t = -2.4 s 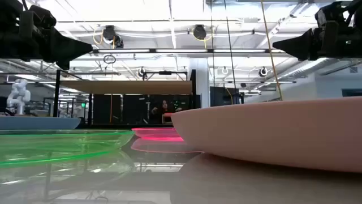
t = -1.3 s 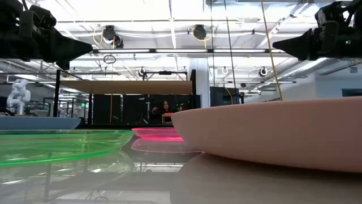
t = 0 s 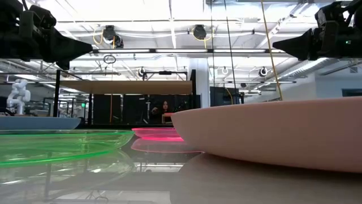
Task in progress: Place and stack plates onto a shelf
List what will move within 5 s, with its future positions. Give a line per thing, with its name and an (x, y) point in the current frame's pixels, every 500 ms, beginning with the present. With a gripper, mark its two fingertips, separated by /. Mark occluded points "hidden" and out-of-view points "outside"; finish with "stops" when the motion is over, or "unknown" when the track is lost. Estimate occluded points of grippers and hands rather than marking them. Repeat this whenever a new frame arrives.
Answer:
robot's right gripper: (273, 50)/(273, 50) (273, 50)/(273, 50) (273, 50)/(273, 50) (274, 46)/(274, 46) (277, 30)/(277, 30) (280, 32)/(280, 32) (251, 26)/(253, 29) (244, 64)/(247, 64) (246, 105)/(249, 103) (252, 122)/(255, 118) (256, 122)/(257, 121)

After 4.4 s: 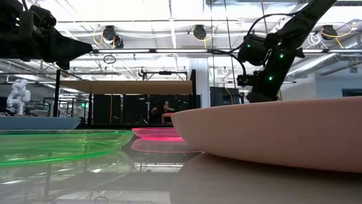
black plate: hidden hidden (244, 70) (196, 19) (164, 55) (155, 71) (161, 75) stops
robot's left gripper: (92, 48)/(91, 47) (92, 48)/(91, 47) (92, 48)/(91, 47) (92, 48)/(91, 47) (92, 48)/(91, 47) (92, 48)/(91, 47) (92, 48)/(91, 47) (92, 49)/(91, 48) (92, 49)/(91, 48) (88, 22)/(87, 19) (108, 28)/(106, 27)
robot's right gripper: (251, 119)/(253, 116) (256, 125)/(257, 124) (230, 57)/(230, 57) (186, 12)/(186, 12) (153, 54)/(153, 54) (151, 70)/(151, 69) (150, 65)/(152, 64) outside outside outside outside

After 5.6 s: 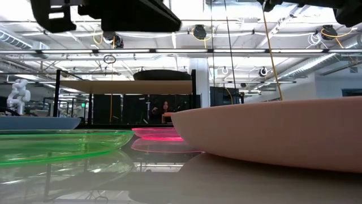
pale pink plate: (288, 134) (288, 134) (288, 134) (288, 134) (288, 134) (287, 133) (286, 133) (270, 92) (222, 22) (191, 20) (171, 43)
robot's left gripper: (179, 29)/(175, 30) (184, 78)/(179, 83) (196, 60)/(184, 69) (184, 37)/outside (176, 93)/(187, 69) (186, 117)/(200, 97) (191, 137)/(203, 125) (202, 126)/(203, 125) (216, 45)/(216, 44) (164, 32)/(165, 31) (148, 53)/(149, 52)

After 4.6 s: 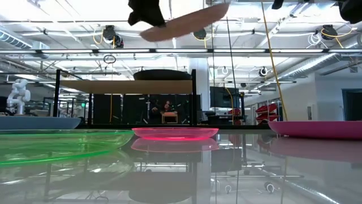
pale pink plate: (186, 23) (167, 47) (163, 55) (163, 60) (162, 68) (161, 72) stops
robot's left gripper: (164, 30)/(165, 30) (147, 53)/(147, 53) (143, 62)/(144, 62) (147, 61)/(147, 61) (143, 69)/(144, 68) (139, 66)/(141, 66) (124, 11)/(125, 10) (107, 26)/(108, 25) (99, 54)/(100, 53) (113, 45)/(114, 43) (135, 4)/(136, 2)
robot's right gripper: outside outside outside outside/(238, 2) stops

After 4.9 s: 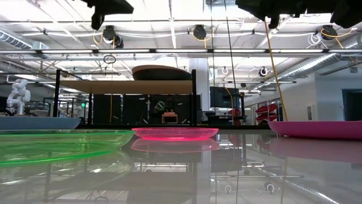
blue plate: (34, 124) (34, 124) (34, 124) (34, 124) (34, 124) (34, 124) (33, 124) (41, 115) (84, 65) (121, 35) (132, 33)
robot's left gripper: (133, 11)/(134, 9) outside (77, 20)/(77, 17) (53, 69)/(53, 69) (33, 98)/(32, 99) (41, 99)/(39, 100) (25, 128)/(26, 132) (32, 126)/(31, 126) (94, 40)/(94, 40) (130, 14)/(130, 13) (138, 26)/(138, 26)

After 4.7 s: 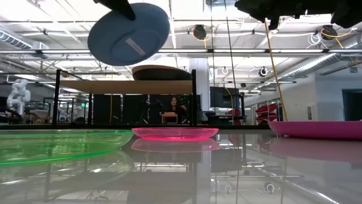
blue plate: (129, 35) (133, 33) (137, 31) (141, 31) (129, 41) (85, 62) (70, 86) (55, 109) (46, 124) stops
robot's left gripper: (135, 21)/(135, 21) (138, 26)/(138, 26) (138, 26)/(138, 26) (153, 16)/(153, 16) (131, 35)/(131, 34) (84, 55)/(84, 55) (48, 107)/(47, 107) (43, 105)/(39, 104) (111, 15)/(113, 6) outside outside
robot's right gripper: (235, 3)/(236, 6) (235, 3)/(236, 6) (235, 3)/(236, 6) (235, 3)/(236, 6) (233, 8)/(234, 11) (230, 22)/(230, 24) (250, 63)/(248, 64) (273, 79)/(262, 81) (307, 116)/(296, 112) (312, 117)/(303, 113) (323, 134)/(315, 127)

